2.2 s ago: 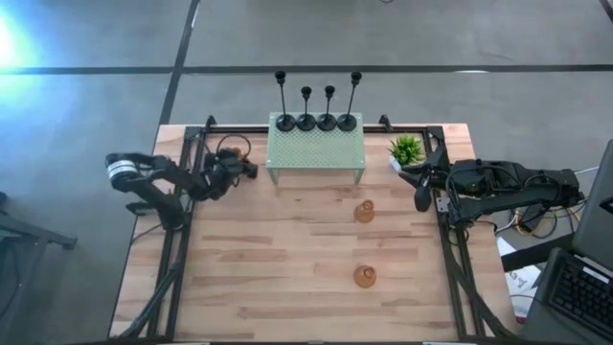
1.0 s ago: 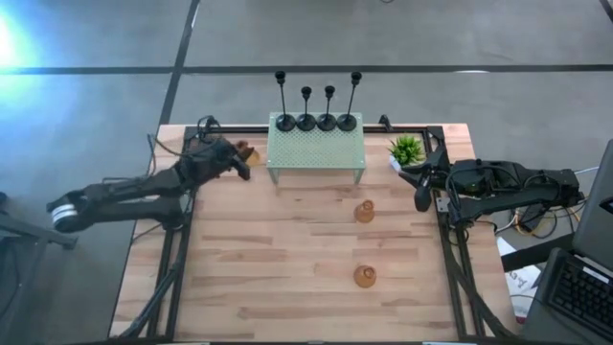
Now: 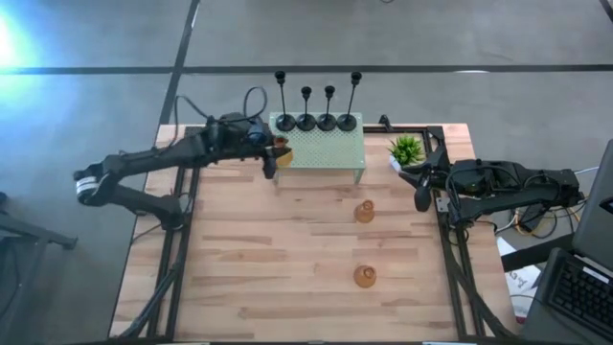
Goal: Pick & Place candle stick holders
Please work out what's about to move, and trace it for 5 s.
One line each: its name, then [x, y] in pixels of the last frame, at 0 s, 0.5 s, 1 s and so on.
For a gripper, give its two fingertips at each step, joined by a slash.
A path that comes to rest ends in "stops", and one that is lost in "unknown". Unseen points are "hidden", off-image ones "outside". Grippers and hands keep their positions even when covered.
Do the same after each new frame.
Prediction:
amber glass candle holder: [283, 152] [295, 148] [295, 143] [293, 139] [292, 137] [294, 136] [295, 136] [298, 138] stops
robot's left gripper: [286, 140]/[289, 147] [301, 134]/[304, 141] [301, 129]/[304, 136] [297, 128]/[301, 134] [296, 124]/[300, 130] [298, 124]/[302, 130] [299, 124]/[302, 131] [302, 125]/[305, 132] [307, 128]/[310, 134] stops

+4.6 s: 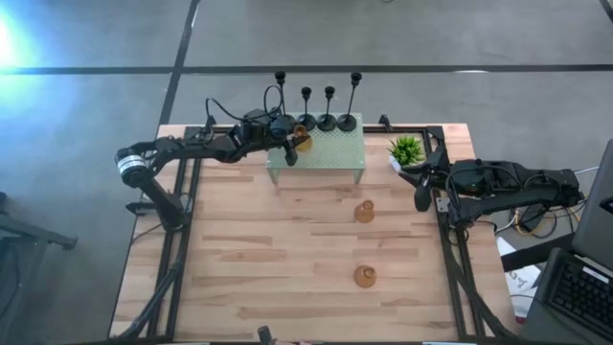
robot's left gripper: [306, 128]/[309, 135] [306, 128]/[309, 135] [306, 128]/[310, 139] [301, 127]/[306, 138] [274, 135]/[279, 147] [264, 203]/[259, 216] [296, 189]/[294, 204] [284, 178]/[285, 191] [258, 165]/[260, 178] [249, 171]/[252, 179] [240, 166]/[246, 172]
robot's right gripper: [399, 174]/[401, 171] [399, 175]/[401, 171] [399, 174]/[401, 171] [399, 174]/[401, 171] [399, 174]/[401, 171] [399, 174]/[401, 171] [399, 175]/[401, 171] [397, 161]/[398, 158] [387, 206]/[387, 202] [383, 217]/[383, 213] [377, 219]/[379, 213]

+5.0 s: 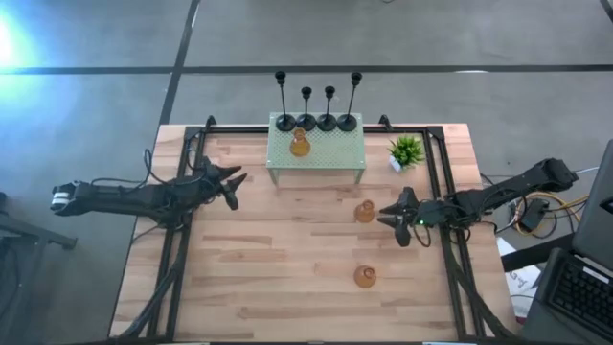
amber glass candle holder: [365, 212] [365, 212] [365, 212] [365, 212] [365, 212] [359, 211] [353, 210] [347, 190] [341, 158] [336, 149] [332, 144]
robot's left gripper: [240, 166]/[246, 172] [240, 172]/[246, 178] [240, 178]/[245, 185] stops
robot's right gripper: [377, 219]/[379, 213] [377, 212]/[383, 201] [377, 215]/[382, 201] [375, 217]/[380, 203] [367, 217]/[372, 203] [358, 216]/[362, 205] [343, 215]/[346, 209] [341, 186]/[345, 180] [324, 148]/[329, 143] [326, 139]/[330, 135] [322, 135]/[327, 131]

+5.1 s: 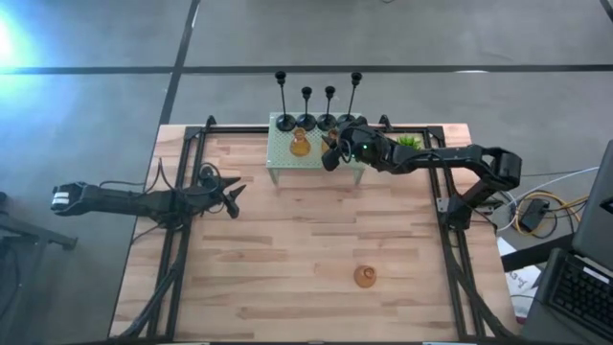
robot's right gripper: [322, 136]/[327, 131] [325, 132]/[329, 128] [327, 130]/[331, 126] [323, 133]/[328, 129] [324, 132]/[329, 128] [324, 132]/[330, 127] [321, 136]/[333, 125] [322, 133]/[336, 121] [324, 129]/[337, 115] [322, 147]/[330, 132] [343, 203]/[346, 189]

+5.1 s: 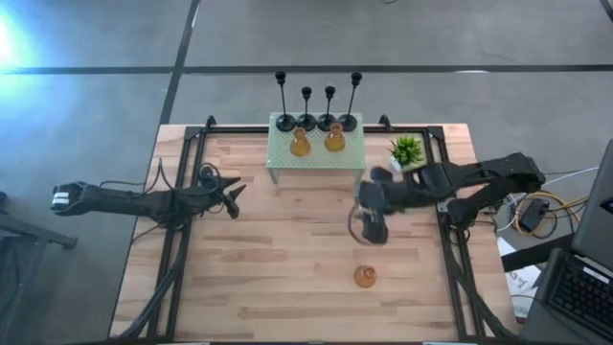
amber glass candle holder: [365, 277] [365, 277] [365, 277] [365, 277] [365, 277] [363, 279] [351, 256] [335, 215] [318, 173] [316, 162] [318, 157]
robot's right gripper: [354, 215]/[356, 201] [389, 263]/[390, 250] [399, 287]/[400, 274] [384, 284]/[385, 270] [370, 284]/[372, 266] [357, 285]/[359, 272] [348, 278]/[349, 271] [324, 211]/[328, 206] [306, 169]/[311, 165] [309, 153]/[315, 150] [311, 149]/[317, 145]

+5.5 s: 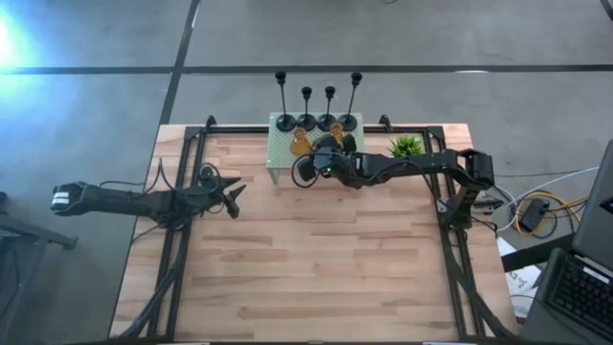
robot's right gripper: [311, 147]/[317, 143] [312, 143]/[318, 140] [312, 144]/[318, 141] [309, 146]/[321, 140] [308, 146]/[322, 139] [306, 147]/[323, 138] [305, 148]/[324, 139] [306, 151]/[324, 141] [312, 154]/[329, 143] [333, 154]/[342, 144] [368, 165]/[369, 164]

